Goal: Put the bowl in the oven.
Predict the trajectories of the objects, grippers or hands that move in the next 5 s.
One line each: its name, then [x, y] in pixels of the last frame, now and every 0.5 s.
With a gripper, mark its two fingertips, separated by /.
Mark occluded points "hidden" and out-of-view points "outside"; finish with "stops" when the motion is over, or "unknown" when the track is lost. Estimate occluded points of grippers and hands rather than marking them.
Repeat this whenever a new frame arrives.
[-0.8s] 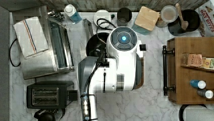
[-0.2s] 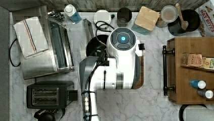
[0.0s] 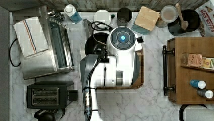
black bowl: [99, 46] [98, 49] [97, 48] [93, 42] [87, 34] hidden hidden hidden hidden hidden hidden
gripper: [116, 56]/[113, 54] [115, 54]/[112, 54] [113, 51]/[111, 51] [110, 45]/[107, 45] [104, 32]/[101, 33] [93, 31]/[91, 32] [82, 41]/[80, 42] [69, 47]/[67, 48] [61, 47]/[58, 48] [63, 46]/[58, 47] [70, 43]/[58, 42]

